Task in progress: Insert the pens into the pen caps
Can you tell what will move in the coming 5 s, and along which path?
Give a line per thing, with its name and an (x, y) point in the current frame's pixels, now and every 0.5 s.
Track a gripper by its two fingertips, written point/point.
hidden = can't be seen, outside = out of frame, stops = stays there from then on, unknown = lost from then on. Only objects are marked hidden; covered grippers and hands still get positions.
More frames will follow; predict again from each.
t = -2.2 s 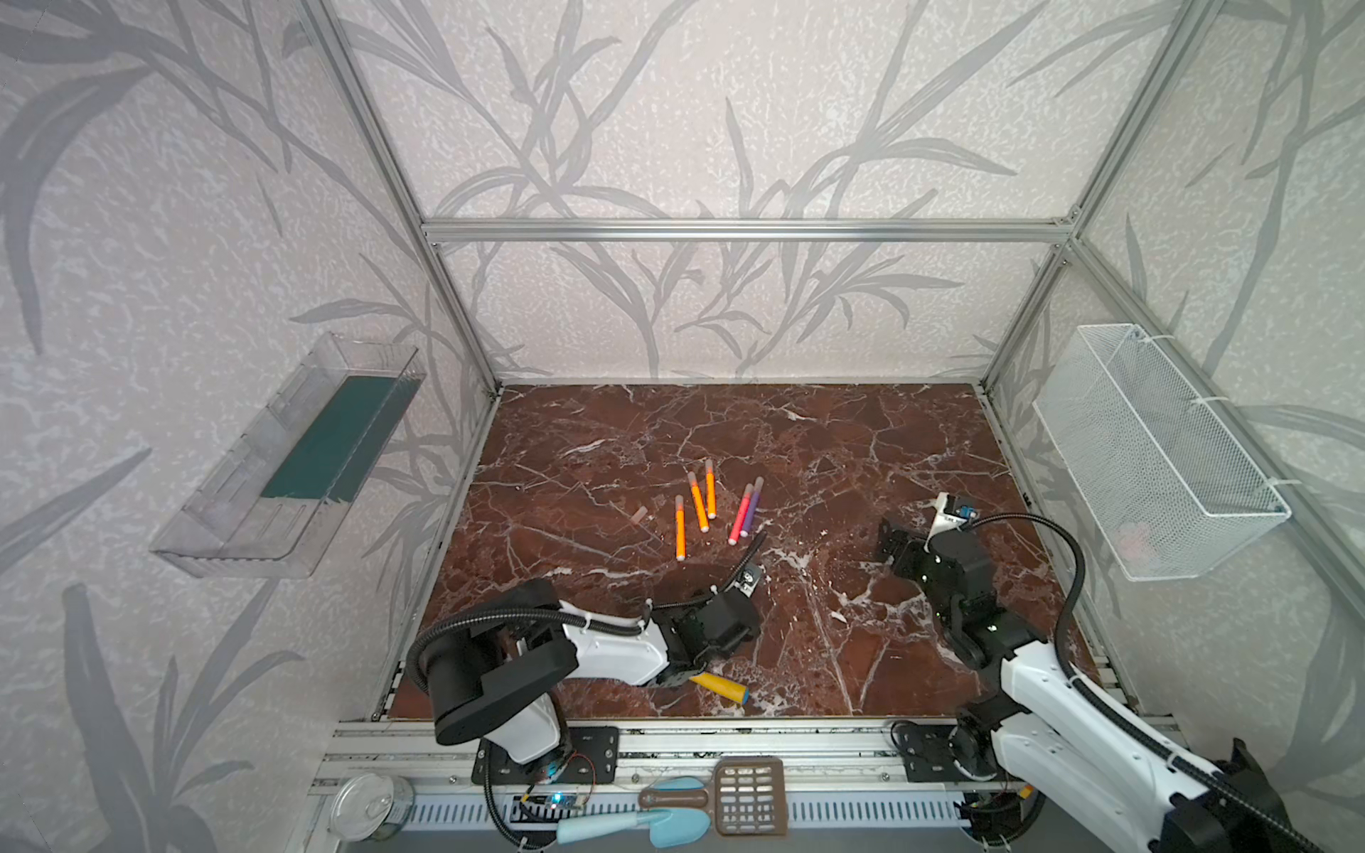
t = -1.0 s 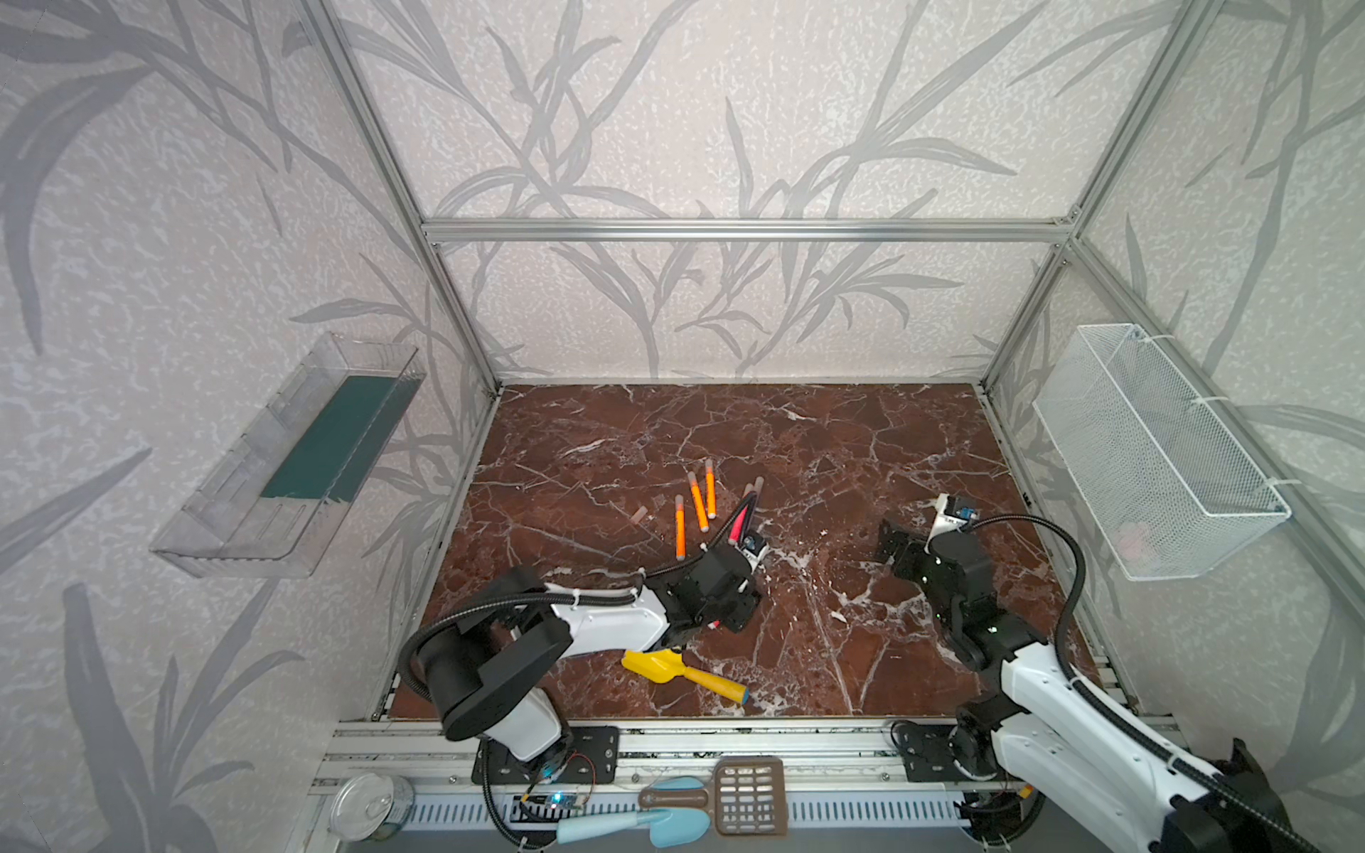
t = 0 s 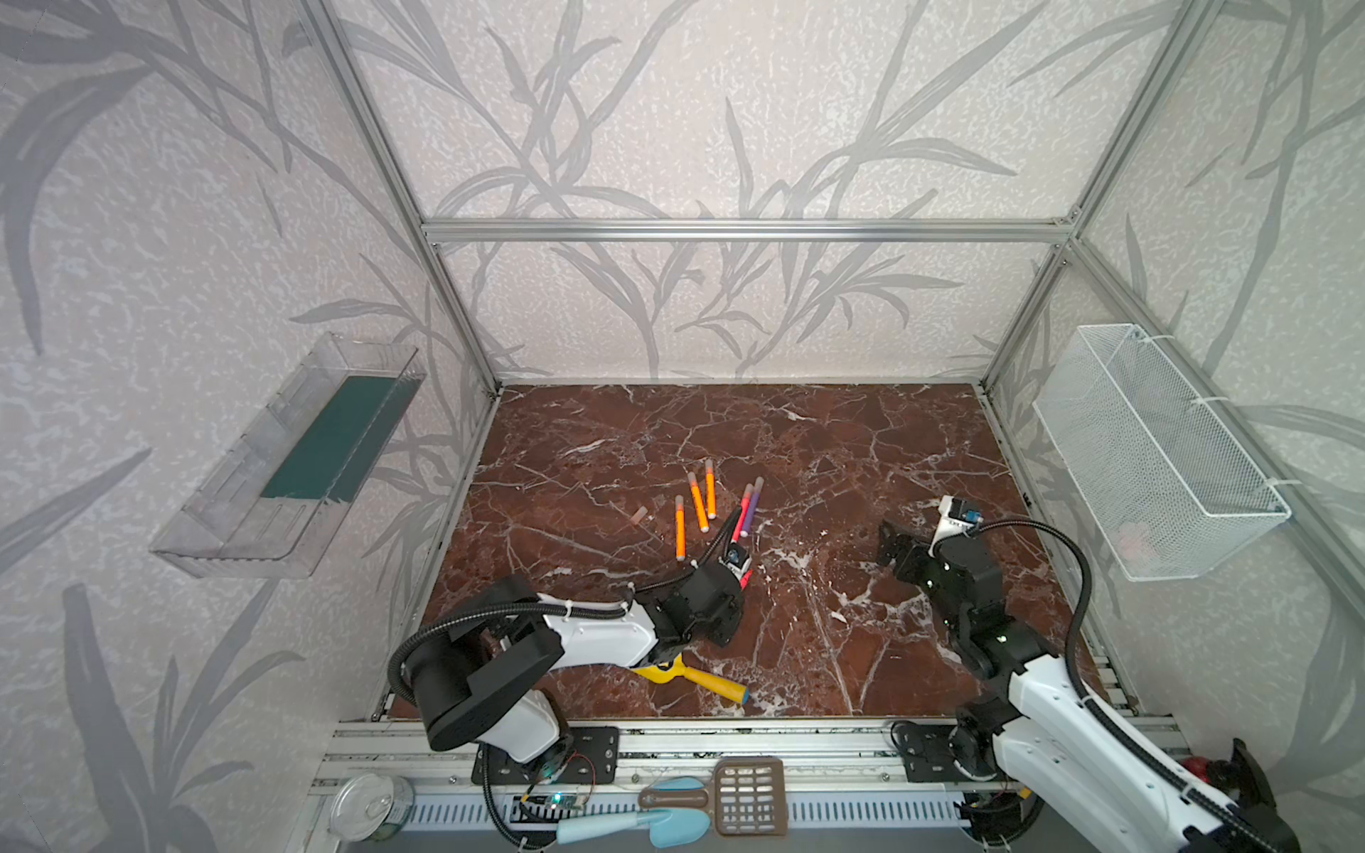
red-pink highlighter pen: (738, 591) (732, 585) (738, 586) (736, 584) (734, 584) (723, 578) (588, 526) (564, 530) stops
robot's left gripper: (729, 598)/(734, 602) (731, 575)/(736, 578) (738, 587)/(743, 590) (736, 587)/(740, 590) (729, 580)/(750, 597) (728, 579)/(731, 581) (572, 530)/(577, 528) stops
robot's right gripper: (882, 523)/(929, 535) (784, 575)/(818, 568) (734, 564)/(757, 560) (735, 564)/(740, 564) (731, 565)/(734, 565) (725, 562)/(738, 561) (684, 523)/(709, 521) (611, 519)/(644, 514) (606, 509)/(639, 504) (617, 505)/(648, 502) (628, 506)/(653, 504)

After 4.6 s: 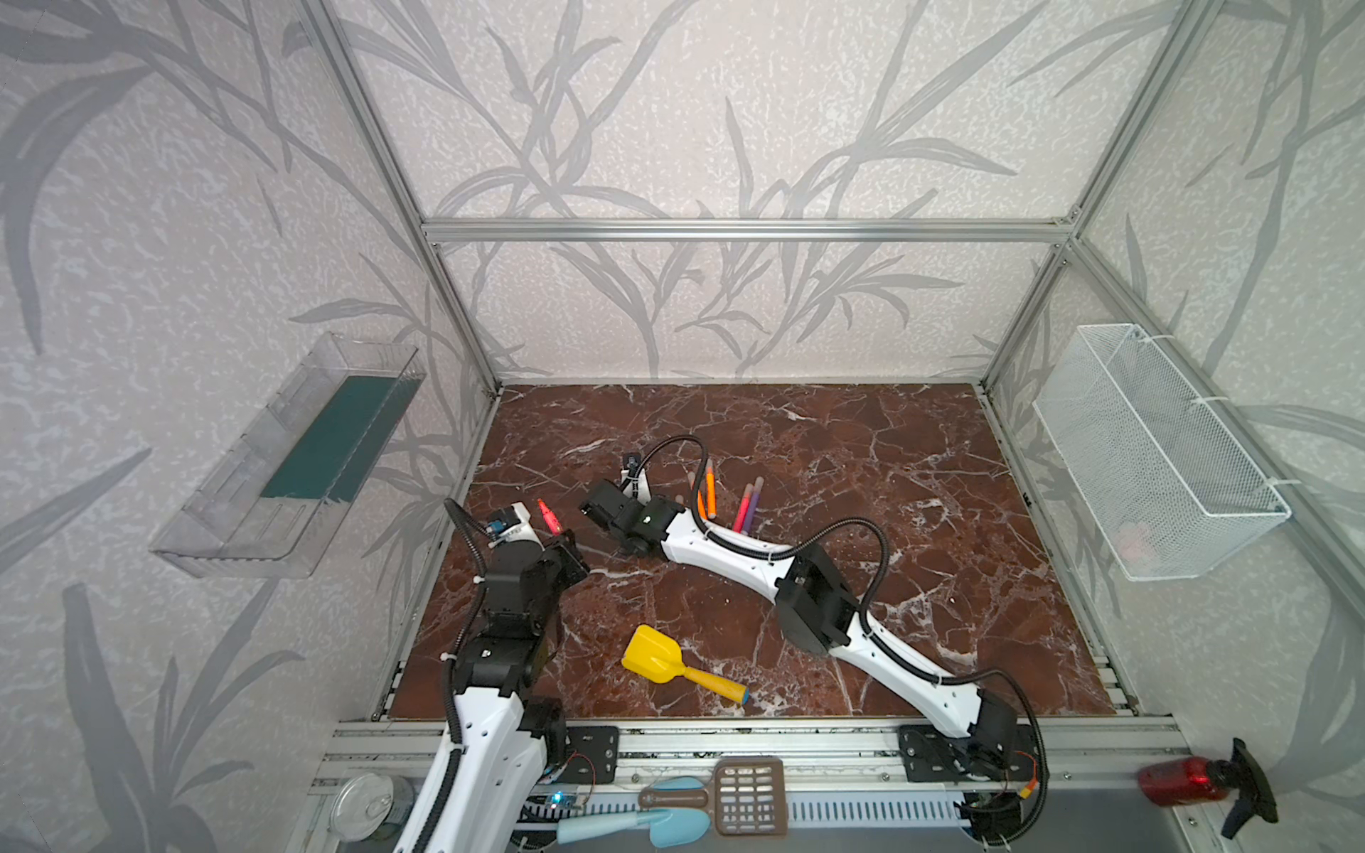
red-pink highlighter pen: (557, 529) (557, 529) (557, 529) (569, 529) (638, 549) (726, 582) (759, 586) stops
translucent pink pen cap: hidden hidden hidden hidden hidden hidden hidden (797, 527) (791, 531) (781, 536) (772, 540)
robot's left gripper: (564, 535)/(569, 533) (565, 535)/(570, 533) (564, 537)/(569, 534) (574, 537)/(579, 535) (633, 540)/(637, 539) (732, 585)/(736, 588) (770, 591)/(774, 594) (774, 584)/(778, 587) (777, 587)/(781, 590) (777, 586)/(781, 589) (769, 574)/(773, 577)
robot's right gripper: (621, 505)/(650, 502) (630, 508)/(653, 506) (639, 509)/(648, 509) (650, 523)/(656, 522) (706, 497)/(712, 497) (838, 485)/(843, 487) (813, 483)/(816, 484) (790, 511)/(793, 512) (784, 514)/(787, 515) (778, 519)/(781, 520) (772, 521)/(775, 521)

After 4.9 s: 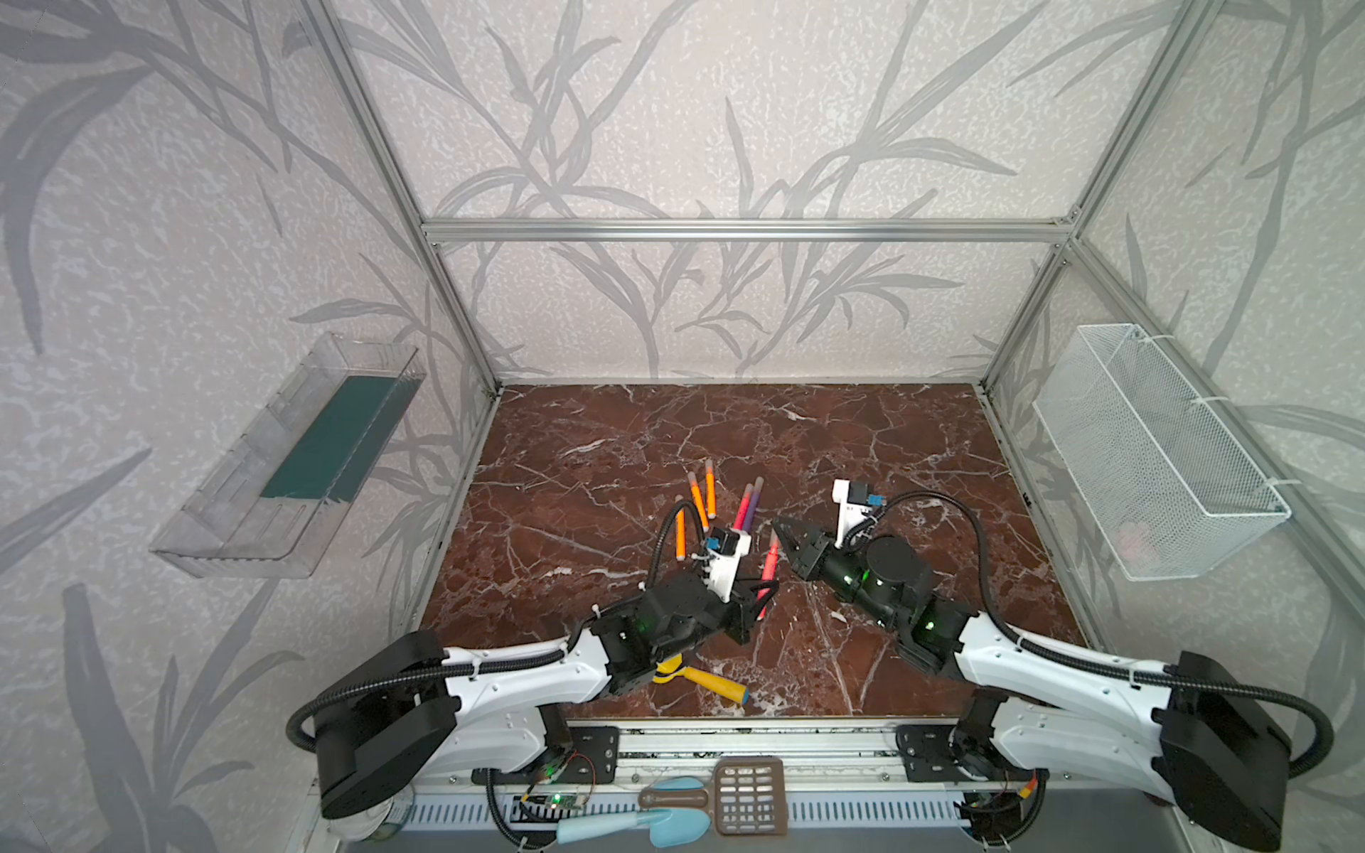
red-pink highlighter pen: (768, 580) (756, 574) (744, 568) (751, 573) (757, 577) (756, 576) (748, 580) (727, 562) (708, 525) (715, 556) (717, 562)
translucent pink pen cap: (774, 540) (765, 540) (757, 541) (764, 542) (770, 541) (769, 541) (762, 549) (739, 531) (712, 493) (721, 527) (723, 530)
robot's left gripper: (772, 578)/(776, 581) (762, 572)/(766, 574) (749, 562)/(753, 565) (762, 573)/(765, 577) (765, 579)/(769, 583) (762, 575)/(766, 578) (756, 576)/(759, 580) (735, 576)/(739, 580) (708, 526)/(714, 528) (719, 564)/(724, 565) (717, 561)/(725, 562)
robot's right gripper: (773, 521)/(776, 522) (759, 521)/(762, 521) (744, 536)/(760, 532) (780, 523)/(807, 515) (754, 524)/(767, 521) (755, 528)/(759, 527) (754, 536)/(757, 534) (741, 546)/(745, 546) (814, 523)/(854, 529) (851, 501)/(903, 513) (877, 472)/(930, 482)

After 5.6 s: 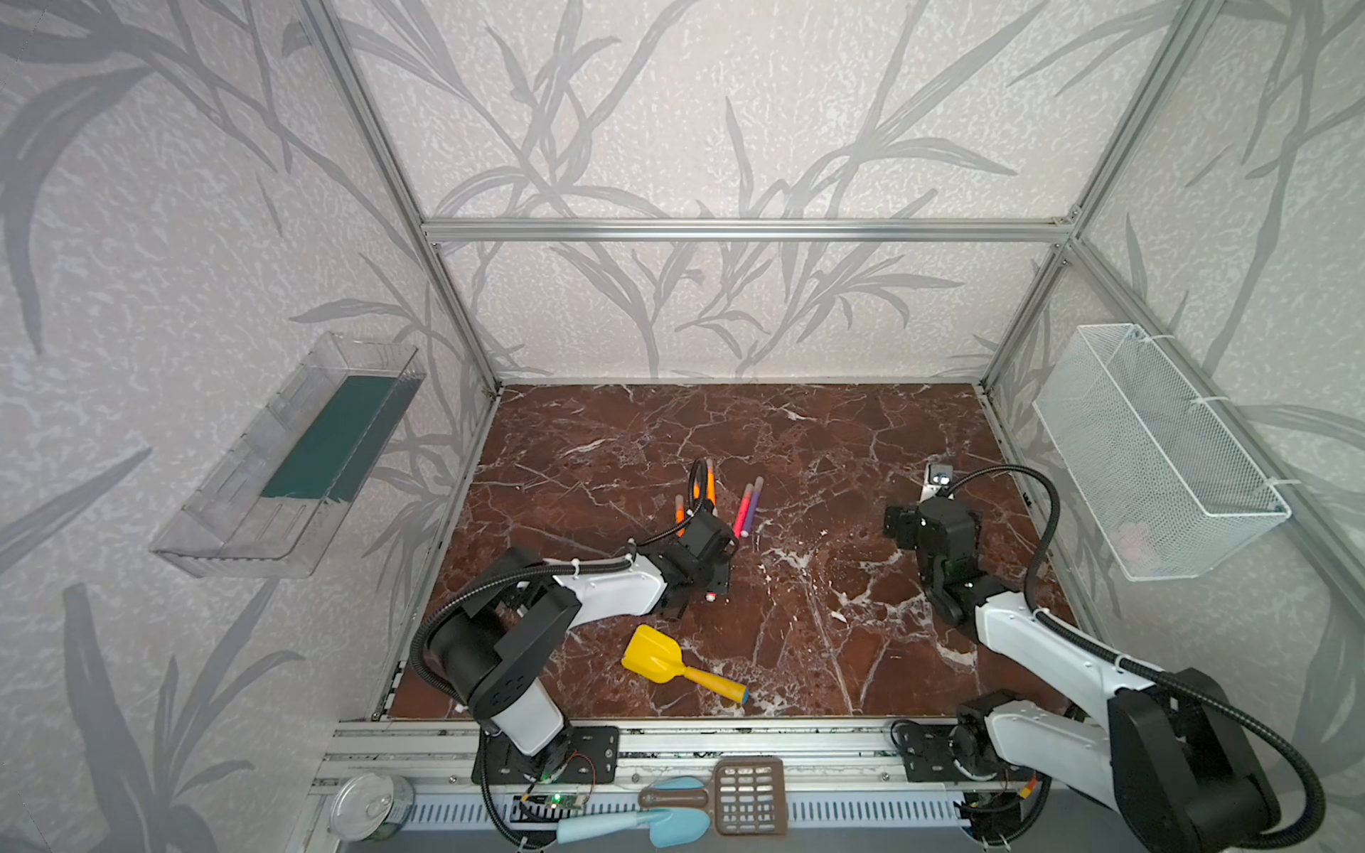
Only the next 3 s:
robot's left gripper: (705, 564)/(726, 565) (582, 497)/(638, 481) (512, 514)/(563, 496) (525, 506)/(577, 494) stops

